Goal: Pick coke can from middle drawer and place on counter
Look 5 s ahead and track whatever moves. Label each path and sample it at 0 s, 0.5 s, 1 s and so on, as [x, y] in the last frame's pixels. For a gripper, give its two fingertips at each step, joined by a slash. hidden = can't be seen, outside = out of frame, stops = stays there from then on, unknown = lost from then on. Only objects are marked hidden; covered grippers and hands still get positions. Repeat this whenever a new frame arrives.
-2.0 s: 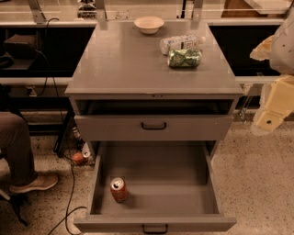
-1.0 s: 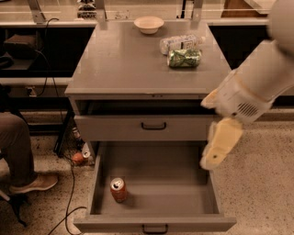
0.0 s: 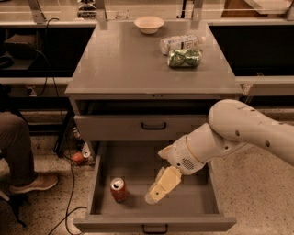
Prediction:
robot gripper with cream fingers: [149, 200]/[159, 153] [148, 199]/[159, 154] [147, 198]/[159, 155] [143, 197]/[155, 158] [141, 200]/[152, 163] [138, 200]/[150, 162] [134, 201]/[144, 160] [126, 204]/[134, 162] [120, 206]/[127, 164] [118, 204]/[124, 166] [115, 201]/[121, 171]

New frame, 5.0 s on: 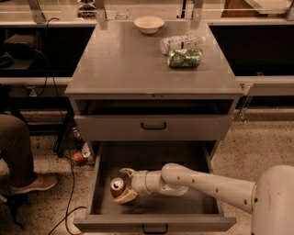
red coke can: [119, 190] [120, 187] [126, 182] [137, 176] [146, 168] [152, 161] [159, 153] [171, 133] [180, 119] [188, 109] [195, 98]
robot gripper with cream fingers: [115, 201]/[121, 171] [116, 195]/[122, 175] [121, 189]/[128, 173] [133, 183]/[141, 166] [141, 176]/[149, 159] [148, 168]/[155, 151] [154, 161]/[160, 143] [166, 142]/[173, 122] [174, 129]/[182, 108] [181, 119]/[190, 97] [188, 109]/[198, 86]

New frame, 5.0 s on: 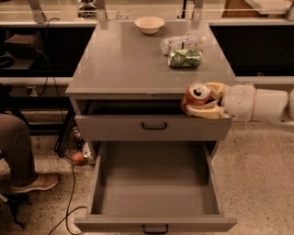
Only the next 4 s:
red coke can: [195, 98] [192, 79] [184, 67] [173, 62] [164, 61] [156, 63] [151, 64] stops
robot gripper with cream fingers: [188, 109]/[198, 86] [185, 89]/[195, 67] [177, 75]/[186, 54] [167, 69]/[174, 50] [158, 68]/[165, 50] [150, 68]/[157, 51] [145, 69]/[152, 52] [146, 71]/[152, 52] [149, 78]/[153, 51]

